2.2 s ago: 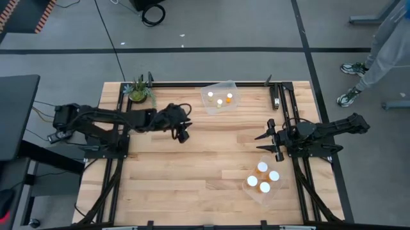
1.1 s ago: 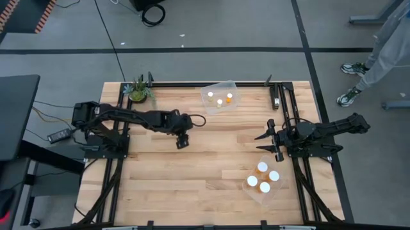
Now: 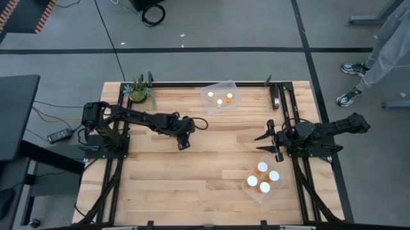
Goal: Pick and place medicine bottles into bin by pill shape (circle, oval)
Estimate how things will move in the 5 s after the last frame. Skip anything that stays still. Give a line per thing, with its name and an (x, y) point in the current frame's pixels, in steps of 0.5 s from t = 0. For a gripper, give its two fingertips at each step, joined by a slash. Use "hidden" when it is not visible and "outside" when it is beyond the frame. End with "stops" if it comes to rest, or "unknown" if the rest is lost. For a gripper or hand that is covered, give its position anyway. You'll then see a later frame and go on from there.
robot's left gripper: (184, 130)/(186, 136) (195, 120)/(197, 124) (213, 103)/(215, 108) (210, 99)/(212, 103) (212, 102)/(214, 106) (212, 103)/(214, 107) (212, 103)/(214, 107) (212, 100)/(216, 106) (212, 93)/(216, 99) (204, 101)/(206, 105) (199, 120)/(200, 123)

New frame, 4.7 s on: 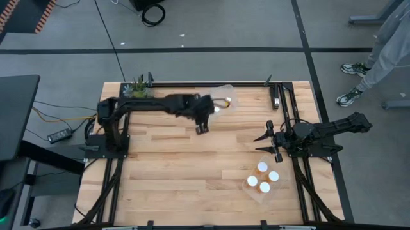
robot's left gripper: (203, 114)/(204, 117) (197, 123)/(198, 125) (186, 140)/(186, 141) (181, 141)/(181, 142) (174, 146)/(174, 146) (173, 146)/(173, 146) (168, 142)/(168, 142) (160, 138)/(160, 138) (156, 136)/(156, 136) (158, 134)/(158, 134) (158, 131)/(159, 132)

